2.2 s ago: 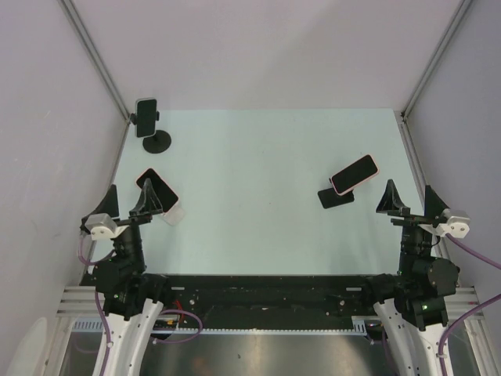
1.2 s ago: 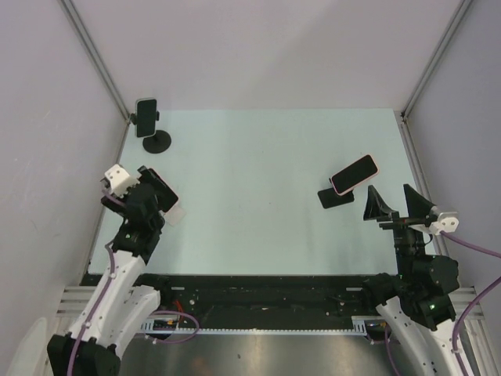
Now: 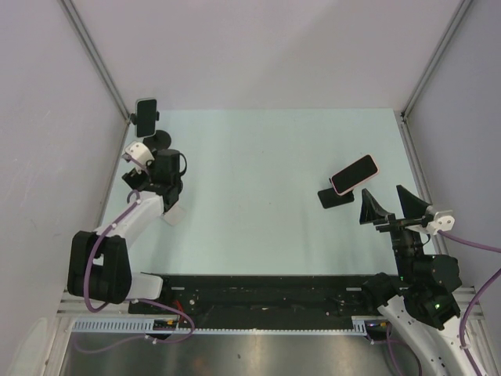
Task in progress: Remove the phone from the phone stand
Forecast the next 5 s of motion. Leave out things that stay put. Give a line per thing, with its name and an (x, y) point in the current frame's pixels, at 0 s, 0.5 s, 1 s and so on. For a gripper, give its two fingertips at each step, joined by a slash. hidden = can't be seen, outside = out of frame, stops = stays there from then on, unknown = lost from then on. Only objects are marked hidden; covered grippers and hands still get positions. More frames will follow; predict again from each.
black phone in pink case: hidden hidden (178, 166) (209, 186) (229, 209) (237, 218) (241, 226) (243, 235) stops
robot's left gripper: (135, 185)/(151, 168) (129, 181)/(146, 164) (150, 149)/(173, 138) (196, 163)/(218, 157) (225, 190)/(246, 188) (223, 196)/(243, 193) (164, 175)/(192, 167) (133, 191)/(163, 180) (126, 191)/(156, 178) (136, 189)/(167, 178) (141, 188)/(171, 178)
robot's right gripper: (364, 188)/(397, 184) (363, 188)/(396, 184) (346, 190)/(377, 178) (279, 210)/(294, 197) (237, 236)/(245, 229) (237, 232)/(237, 232) (243, 241)/(245, 242) (241, 248)/(243, 249) (238, 243)/(253, 252) (247, 239)/(266, 246) (236, 246)/(256, 249)

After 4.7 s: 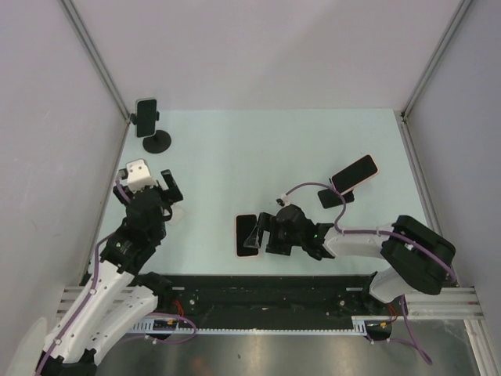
white phone stand: (166, 204) (166, 204) (166, 204) (166, 204) (161, 203) (140, 182) (132, 173) stops
robot's left gripper: (140, 188)/(170, 178) (141, 188)/(171, 178) (146, 194)/(173, 182) (145, 204)/(167, 188) (150, 202)/(165, 191) (122, 172)/(138, 161) (122, 170)/(138, 161) (113, 168)/(136, 153) (151, 152)/(180, 147) (189, 179)/(215, 188) (192, 178)/(217, 189)
robot's right gripper: (245, 244)/(265, 249) (236, 247)/(256, 250) (257, 224)/(280, 220) (284, 215)/(308, 209) (293, 211)/(317, 206) (295, 210)/(318, 205) (299, 207)/(323, 202) (309, 197)/(334, 196) (356, 176)/(379, 189) (372, 168)/(383, 183) (366, 169)/(375, 177)

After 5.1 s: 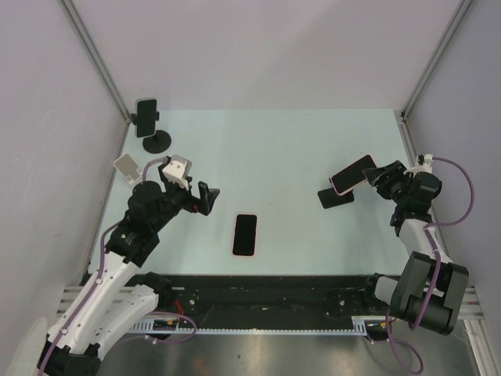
black phone in pink case: (354, 175) (355, 173) (338, 170) (267, 206) (247, 229) (247, 232) (246, 223) (245, 218) (245, 215) (268, 214) (273, 232)
robot's left gripper: (193, 178)/(219, 190) (197, 179)/(221, 191) (205, 182)/(228, 196) (233, 192)/(248, 211) (243, 205)/(253, 218) (249, 217)/(250, 219) (245, 209)/(245, 209) (239, 198)/(239, 198) (232, 191)/(236, 196) (193, 171)/(211, 174) (160, 185)/(187, 183)
robot's right gripper: (366, 170)/(373, 176) (370, 170)/(370, 171) (354, 160)/(355, 160) (276, 197)/(277, 196) (255, 215)/(256, 214) (256, 217)/(256, 216) (256, 221)/(258, 208) (254, 233)/(255, 223) (254, 229)/(254, 228) (273, 230)/(274, 230) (277, 245)/(278, 246)

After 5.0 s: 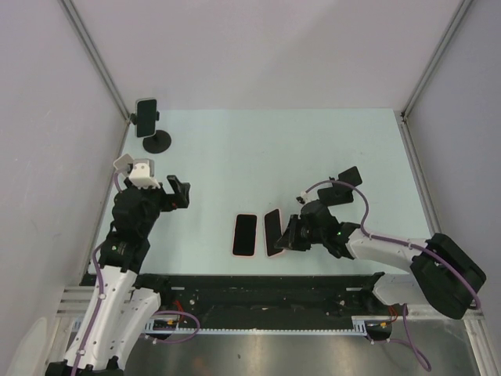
black folding phone stand: (339, 188) (339, 188) (339, 188) (339, 188) (339, 188) (339, 188) (339, 188) (339, 188) (334, 186) (286, 192) (269, 194)
robot's left gripper: (160, 185)/(187, 183) (158, 185)/(185, 183) (158, 185)/(185, 183) (158, 185)/(186, 183) (158, 185)/(186, 184) (159, 186)/(187, 185) (161, 186)/(189, 186) (163, 186)/(190, 187) (186, 191)/(211, 196) (231, 185)/(256, 199) (250, 186)/(275, 202)
robot's right gripper: (277, 245)/(278, 246) (268, 245)/(269, 246) (266, 245)/(280, 249) (268, 238)/(285, 239) (262, 236)/(277, 237) (281, 212)/(301, 215) (357, 176)/(370, 188) (351, 181)/(357, 187) (346, 179)/(346, 179) (297, 185)/(297, 185) (280, 189)/(280, 189)

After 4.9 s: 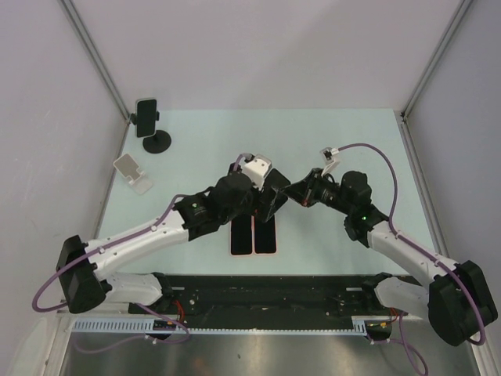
black folding phone stand: (269, 194) (268, 195) (262, 195) (231, 190) (177, 187) (158, 189) stops
robot's left gripper: (248, 186)/(273, 201) (255, 188)/(280, 203) (257, 186)/(277, 197) (229, 180)/(250, 188) (147, 178)/(167, 171) (143, 185)/(162, 179) (136, 179)/(161, 172) (118, 121)/(147, 114) (132, 107)/(159, 105) stops
robot's right gripper: (282, 188)/(282, 188) (277, 190)/(277, 190) (275, 189)/(275, 189) (288, 179)/(303, 177) (309, 177)/(330, 177) (308, 182)/(329, 180) (308, 182)/(329, 180) (304, 185)/(325, 181) (301, 187)/(321, 183) stops

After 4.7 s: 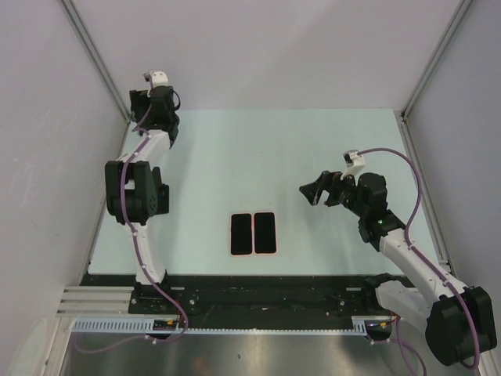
black clamp stand with round base: (153, 133) (153, 133) (153, 132) (153, 132) (155, 134) (199, 141) (246, 162) (256, 176) stops
dark phone in pale blue case: hidden hidden hidden (149, 116) (153, 117) (199, 124) (251, 145) (265, 160) stops
robot's left gripper: (132, 108)/(156, 105) (131, 108)/(156, 102) (125, 101)/(151, 96) (131, 98)/(151, 97) (151, 103)/(152, 103) (190, 102)/(191, 102) (263, 135)/(264, 135) (263, 147)/(265, 147) (250, 137)/(277, 138) (191, 126)/(220, 125) (184, 171)/(211, 176)
robot's right gripper: (301, 187)/(321, 184) (301, 188)/(320, 185) (300, 188)/(320, 185) (299, 189)/(318, 185) (297, 190)/(316, 185) (296, 190)/(315, 183) (296, 193)/(315, 186) (294, 196)/(313, 190) (290, 194)/(311, 188) (263, 158)/(287, 153) (253, 150)/(267, 149)

